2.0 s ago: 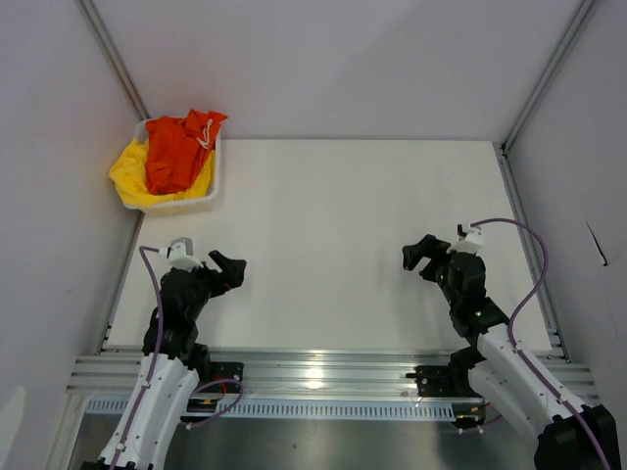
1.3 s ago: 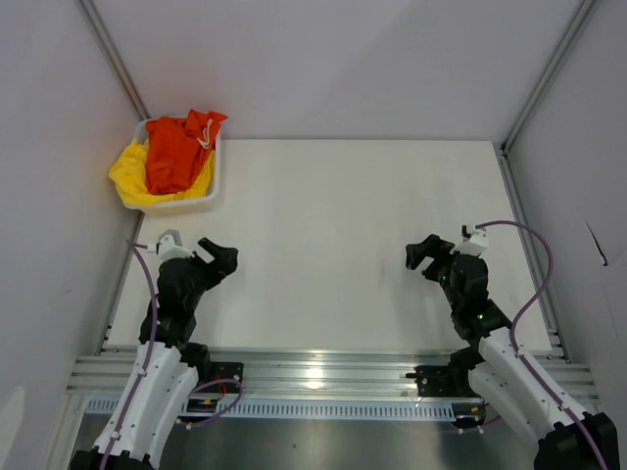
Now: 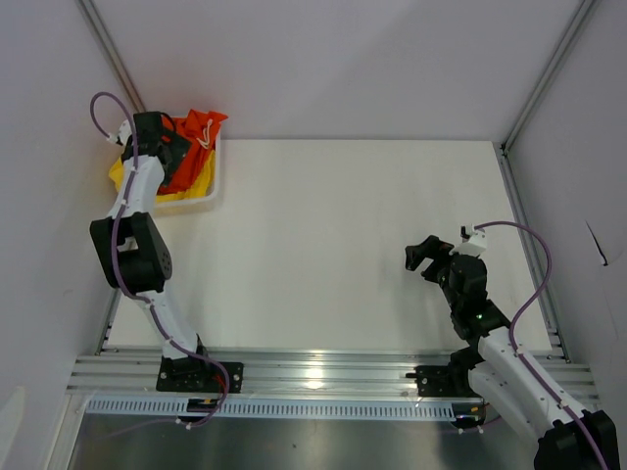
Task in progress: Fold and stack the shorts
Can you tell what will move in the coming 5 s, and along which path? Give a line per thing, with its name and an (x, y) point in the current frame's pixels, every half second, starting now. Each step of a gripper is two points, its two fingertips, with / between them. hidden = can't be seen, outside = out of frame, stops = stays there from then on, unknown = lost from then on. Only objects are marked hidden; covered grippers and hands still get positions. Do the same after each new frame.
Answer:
orange shorts: (179, 151) (179, 151) (179, 151) (189, 147) (254, 154) (267, 135) (278, 115) (281, 179) (280, 204) stops
robot's left gripper: (171, 177)/(185, 151) (161, 177)/(171, 152) (165, 173)/(165, 173) (197, 110)/(197, 110) (190, 49)/(190, 49) (280, 181)/(280, 181) (272, 40)/(272, 40) (264, 173)/(264, 173) (267, 215)/(267, 215) (256, 205)/(256, 205) (258, 197)/(258, 197)
robot's right gripper: (408, 247)/(436, 256) (406, 249)/(434, 258) (407, 249)/(434, 258) (407, 249)/(434, 258) (407, 247)/(434, 256) (405, 248)/(432, 255) (405, 249)/(432, 255) (391, 253)/(417, 255) (333, 277)/(359, 266) (295, 274)/(322, 257) (275, 260)/(304, 244)

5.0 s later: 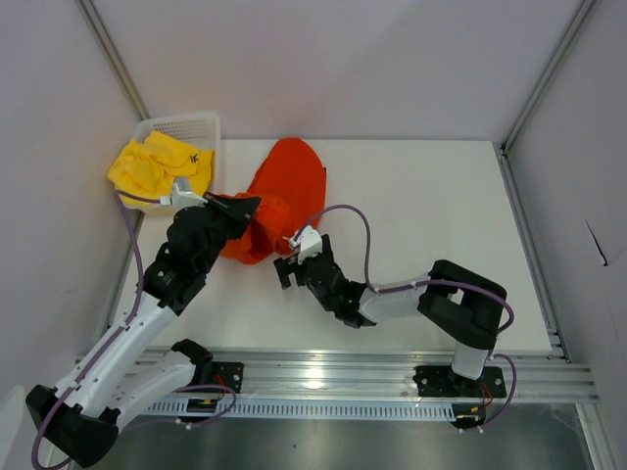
orange shorts: (276, 203) (274, 202) (271, 208) (268, 211) (260, 222) (266, 229) (267, 229) (250, 243) (264, 252) (313, 250) (350, 218)
robot's left gripper: (258, 198)/(258, 198) (258, 194)/(258, 194) (255, 191)/(255, 191) (252, 189)/(252, 189) (249, 182)/(249, 182) (249, 193)/(249, 193) (233, 181)/(233, 181) (178, 164)/(178, 164) (250, 123)/(250, 123) (318, 162)/(318, 162) (321, 135)/(339, 119)
robot's right gripper: (278, 262)/(307, 246) (276, 234)/(301, 226) (305, 223)/(326, 218) (310, 224)/(324, 220) (317, 228)/(322, 227) (336, 231)/(336, 231) (347, 224)/(347, 224) (325, 268)/(325, 268) (369, 219)/(369, 219) (384, 244)/(384, 244) (434, 207)/(435, 208)

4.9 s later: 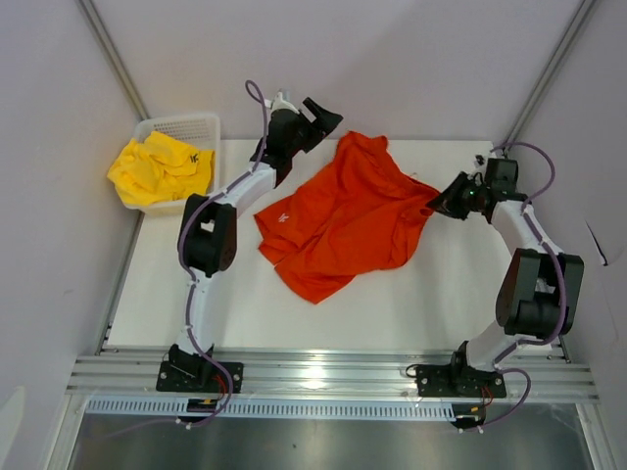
orange shorts: (346, 217) (370, 219) (384, 219) (384, 219) (384, 219) (388, 221) (390, 222) (381, 222) (372, 221) (363, 221) (362, 230)
robot's left gripper: (323, 133)/(340, 118) (302, 149)/(330, 139) (293, 260)/(323, 255) (289, 290)/(317, 286) (299, 285)/(327, 281) (302, 290)/(327, 286) (309, 286)/(329, 284) (326, 287)/(329, 286) (312, 260)/(312, 260) (272, 233)/(272, 233) (279, 212)/(279, 212)
robot's right gripper: (427, 205)/(428, 206) (444, 222)/(457, 236) (428, 216)/(453, 232) (423, 218)/(449, 226) (426, 215)/(445, 217) (439, 220)/(439, 220) (468, 230)/(468, 230) (460, 227)/(460, 227) (458, 231)/(458, 231) (450, 244)/(450, 244) (443, 270)/(446, 273)

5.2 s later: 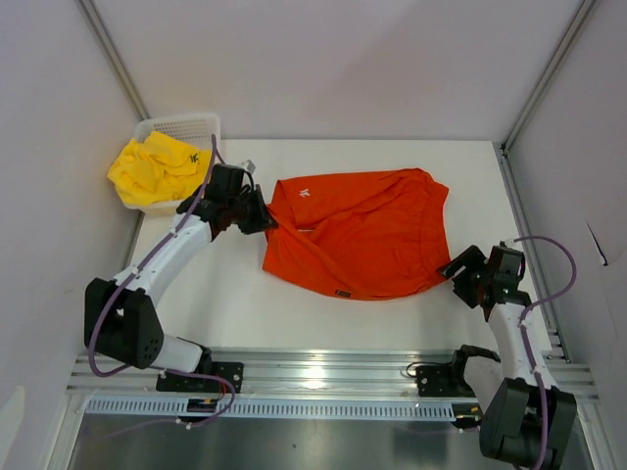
robot's left gripper: (276, 225)/(276, 225) (266, 219)/(266, 219) (266, 222)/(266, 222) (266, 223)/(266, 223) (266, 229)/(266, 229) (266, 229)/(266, 229) (256, 233)/(278, 224) (255, 284)/(276, 276) (262, 272)/(275, 268) (269, 274)/(276, 272) (273, 272)/(273, 272)
robot's right gripper: (439, 269)/(454, 287) (434, 270)/(451, 287) (415, 263)/(435, 280) (422, 271)/(440, 289) (421, 271)/(437, 291) (433, 280)/(435, 282) (436, 283)/(436, 283) (437, 275)/(437, 275) stops

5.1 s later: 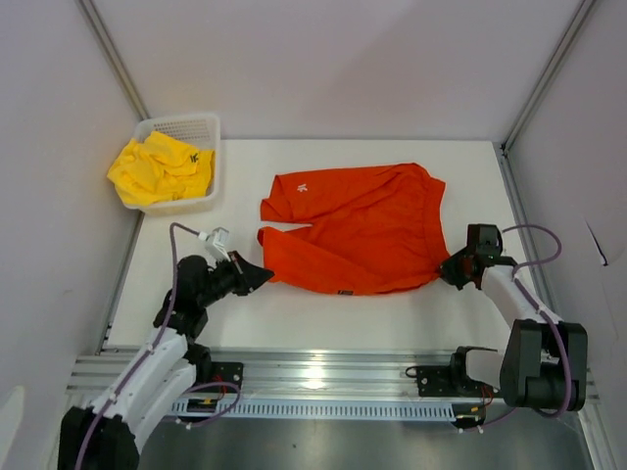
orange shorts: (358, 230) (354, 226) (350, 221) (354, 234) (348, 206) (323, 145) (355, 204) (362, 316) (350, 304) (352, 278) (364, 237)
robot's left gripper: (272, 272)/(272, 272) (259, 259)/(259, 259) (240, 190)/(240, 190) (246, 190)/(246, 190) (236, 152)/(236, 152) (189, 72)/(189, 72) (176, 211)/(176, 211) (210, 179)/(210, 179) (236, 214)/(236, 214) (244, 184)/(244, 184) (243, 161)/(259, 143)
robot's right gripper: (439, 272)/(439, 272) (457, 240)/(457, 240) (473, 181)/(473, 181) (464, 200)/(464, 200) (447, 167)/(447, 167) (441, 74)/(441, 74) (489, 155)/(489, 155) (452, 226)/(452, 226) (432, 238)/(432, 238) (424, 191)/(424, 191) (420, 137)/(434, 159)

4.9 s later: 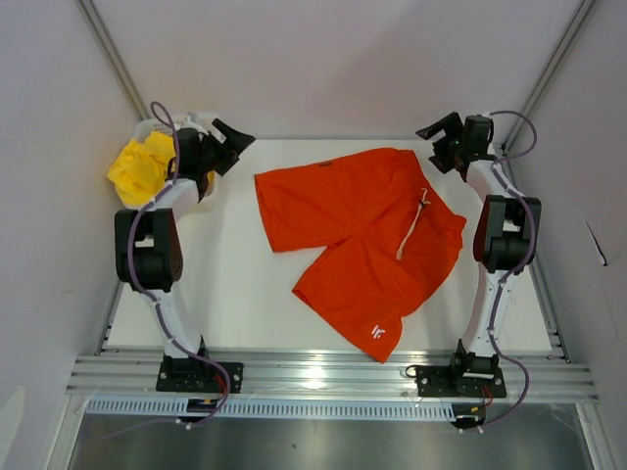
orange shorts: (364, 237) (364, 237) (364, 237) (364, 236) (353, 228) (351, 228) (351, 228) (350, 228) (350, 228) (353, 233) (351, 236)
robot's left gripper: (240, 157)/(254, 139) (299, 221)/(324, 216) (318, 279)/(344, 284) (323, 283)/(344, 286) (290, 265)/(310, 262) (271, 266)/(294, 264) (301, 291)/(325, 301) (311, 320)/(332, 338) (321, 325)/(333, 337) (332, 342)/(332, 342) (325, 341)/(325, 341)
robot's right gripper: (418, 134)/(430, 157) (447, 178)/(463, 193) (453, 227)/(466, 237) (454, 232)/(462, 238) (457, 234)/(457, 234) (452, 233)/(462, 240) (446, 229)/(460, 242) (445, 229)/(452, 235) (448, 234)/(448, 234) (453, 236)/(453, 236) (443, 217)/(456, 229)

